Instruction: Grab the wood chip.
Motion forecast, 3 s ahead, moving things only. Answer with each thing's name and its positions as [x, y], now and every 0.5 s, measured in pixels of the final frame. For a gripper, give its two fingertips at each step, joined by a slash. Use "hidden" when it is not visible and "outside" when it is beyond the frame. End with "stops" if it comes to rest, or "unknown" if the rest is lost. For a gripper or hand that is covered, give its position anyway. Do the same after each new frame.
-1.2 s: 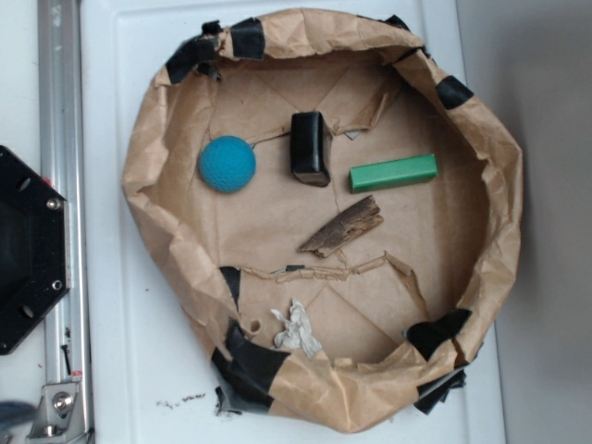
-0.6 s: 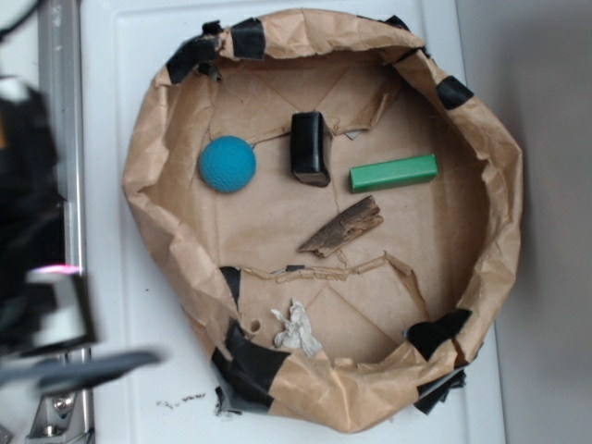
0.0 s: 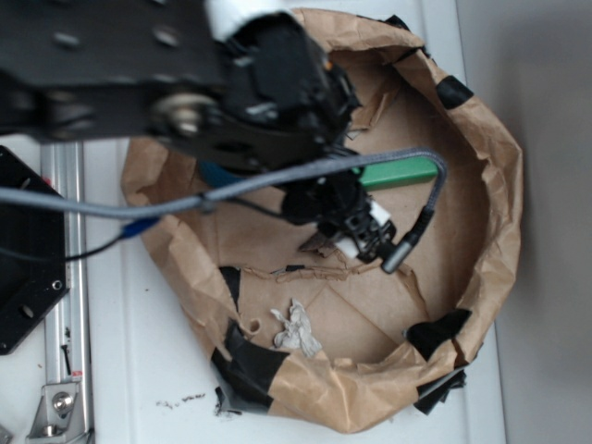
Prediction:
brown wood chip: [343, 228] [343, 228] [343, 228] hidden hidden hidden [320, 206]
green rectangular block: [393, 173] [393, 173] [393, 173] [399, 165] [409, 153] [400, 144] hidden
robot's right gripper: [280, 161]/[349, 229] [301, 191]/[368, 240] [291, 220]/[352, 272] [306, 222]/[364, 276] [345, 216]/[393, 265] [313, 218]/[340, 259] [333, 187]/[354, 247]

